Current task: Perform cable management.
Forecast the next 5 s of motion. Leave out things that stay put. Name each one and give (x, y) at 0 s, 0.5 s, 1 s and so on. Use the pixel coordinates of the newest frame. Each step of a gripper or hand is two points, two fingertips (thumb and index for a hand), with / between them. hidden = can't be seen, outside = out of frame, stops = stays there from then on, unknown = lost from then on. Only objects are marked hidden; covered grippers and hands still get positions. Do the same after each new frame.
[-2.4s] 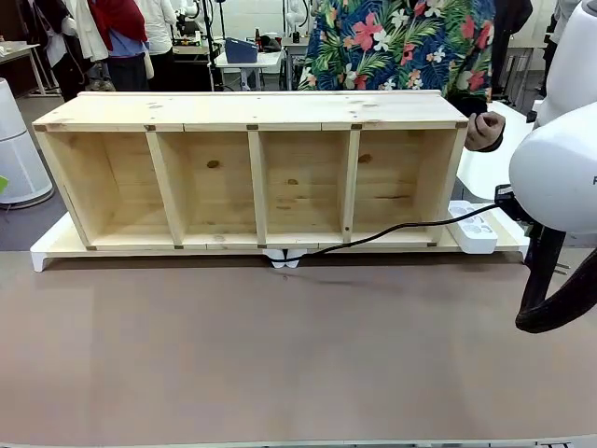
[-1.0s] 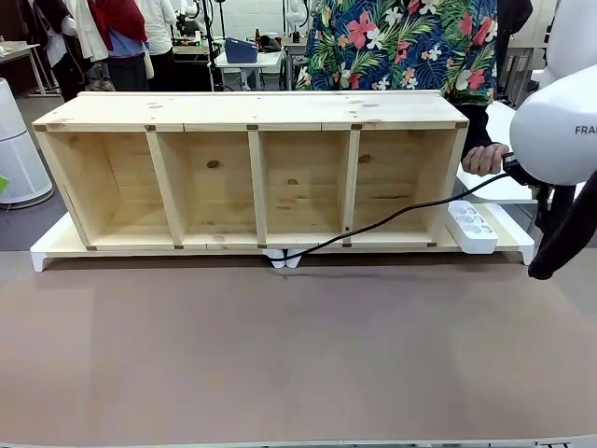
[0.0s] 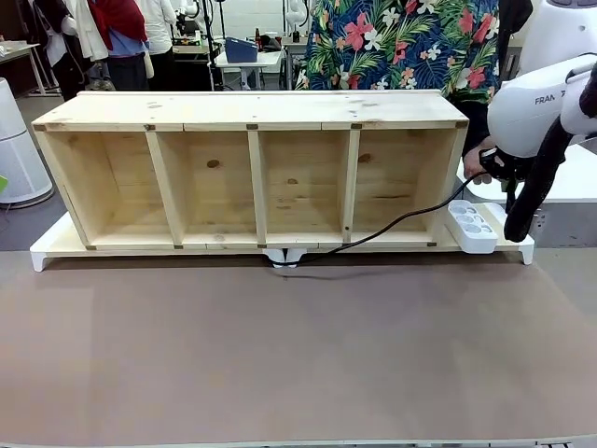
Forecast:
black power cable with plug: (396, 222) (394, 230) (394, 230) (394, 230) (394, 230) (395, 238) (401, 247) (407, 249) (406, 249) (405, 246) (410, 228)
human hand: (467, 176)/(477, 183) (465, 189)/(474, 198) (465, 198)/(473, 207) (467, 206)/(475, 214) (475, 203)/(481, 212) (479, 207)/(485, 219) (496, 198)/(503, 205) (507, 184)/(517, 188) (501, 171)/(509, 178) (496, 174)/(503, 182) (521, 175)/(530, 180)
robot's right gripper: (510, 190)/(506, 190) (500, 186)/(495, 186) (502, 188)/(498, 188) (502, 188)/(498, 188) (502, 188)/(498, 188) (505, 189)/(496, 188) (523, 187)/(480, 187) (525, 185)/(479, 185) stops

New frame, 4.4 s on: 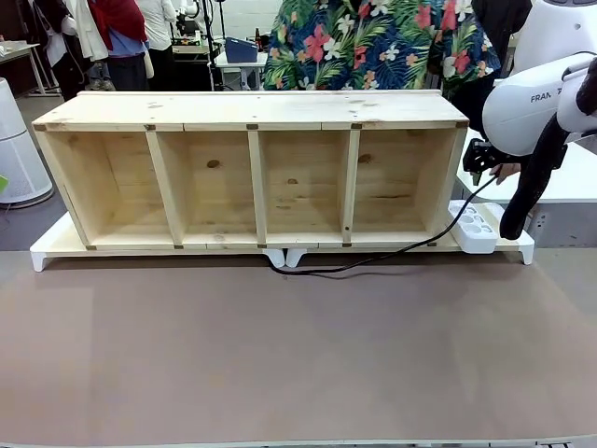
black power cable with plug: (405, 250) (407, 230) (413, 255) (415, 297) (421, 315) (440, 271) (445, 295) (429, 312) stops
human hand: (492, 174)/(498, 183) (515, 174)/(523, 177) (557, 190)/(564, 197) (554, 190)/(561, 198) (532, 169)/(541, 174) (559, 129)/(568, 135) (521, 147)/(531, 154) (465, 179)/(480, 184) (462, 198)/(465, 209) stops

